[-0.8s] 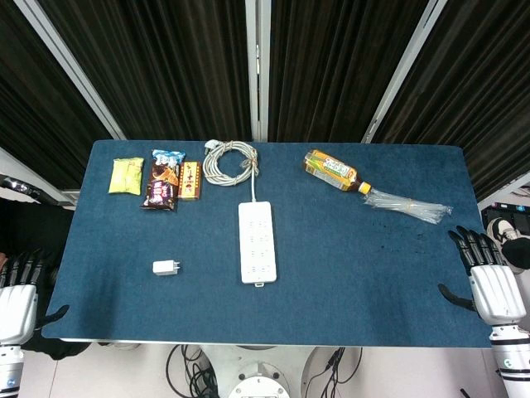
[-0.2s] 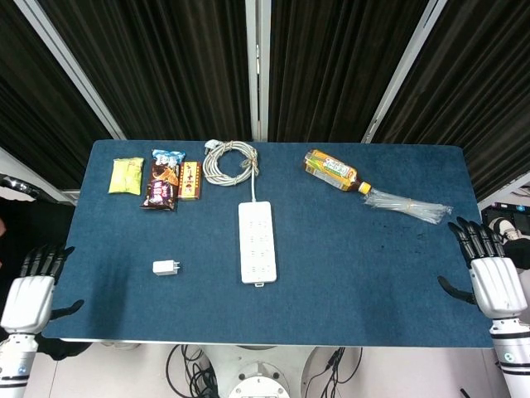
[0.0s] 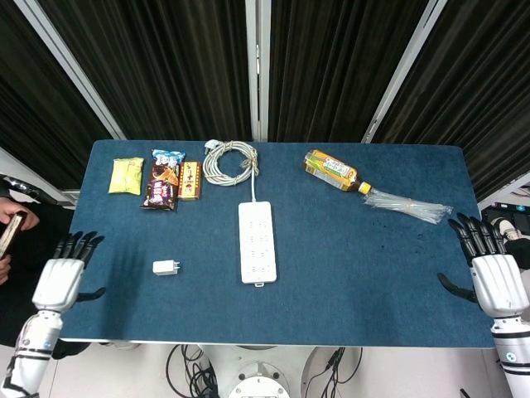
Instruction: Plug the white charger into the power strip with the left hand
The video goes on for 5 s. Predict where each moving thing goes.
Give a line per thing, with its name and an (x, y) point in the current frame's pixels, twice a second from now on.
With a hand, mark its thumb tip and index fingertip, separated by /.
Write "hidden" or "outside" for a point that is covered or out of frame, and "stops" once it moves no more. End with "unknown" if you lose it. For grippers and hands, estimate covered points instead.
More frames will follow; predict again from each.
white charger: (166, 268) (166, 268) (176, 265) (186, 265) (189, 265) (189, 265) (189, 265) (196, 255) (222, 232) (245, 219) (249, 219)
left robot hand: (104, 289)/(104, 237) (140, 275)/(141, 226) (165, 265)/(170, 219) (175, 264)/(183, 217) (173, 277)/(180, 231) (182, 278)/(187, 246) (188, 274)/(189, 253) (195, 263)/(195, 245) (221, 240)/(223, 222) (242, 227)/(246, 210) (245, 228)/(248, 212)
right robot hand: (438, 274)/(449, 220) (439, 276)/(449, 221) (442, 277)/(453, 223) (445, 277)/(458, 222) (444, 276)/(456, 221) (442, 276)/(453, 222) (440, 277)/(451, 222) (442, 278)/(454, 223) (450, 280)/(464, 225) (457, 280)/(473, 226) (457, 279)/(473, 224)
person's left hand: (8, 221)/(23, 228) (18, 227)/(29, 227) (16, 235)/(25, 237) (12, 233)/(18, 243) (14, 225)/(15, 241) (13, 228)/(16, 242) (13, 232)/(19, 242) (23, 220)/(31, 228) (12, 211)/(11, 221) outside outside
person's right hand: (2, 255)/(10, 258) (2, 254)/(16, 259) (2, 253)/(14, 258) (1, 252)/(8, 256) (1, 249)/(5, 253) (1, 248)/(6, 253) (1, 249)/(6, 253) (1, 248)/(6, 252) (1, 246)/(7, 248) (2, 247)/(9, 252) (10, 252)/(28, 256)

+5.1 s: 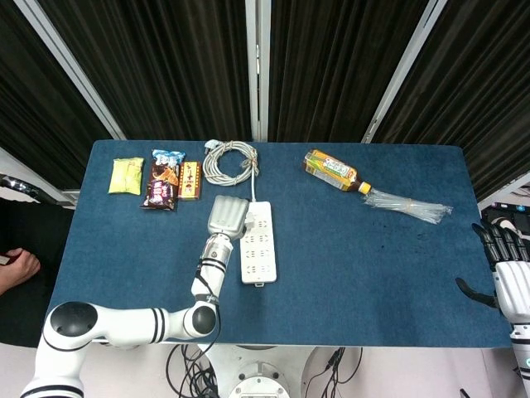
left robot hand: (245, 229)/(248, 212) (245, 229)/(248, 212) (246, 230)/(249, 212) (246, 230)/(249, 212) (247, 230)/(251, 213) (246, 233)/(253, 209) (251, 230)/(257, 204) (268, 214)/(265, 210) (274, 204)/(272, 201) stops
person's right hand: (12, 253)/(33, 256) (25, 267)/(47, 268) outside outside outside outside outside outside outside outside outside

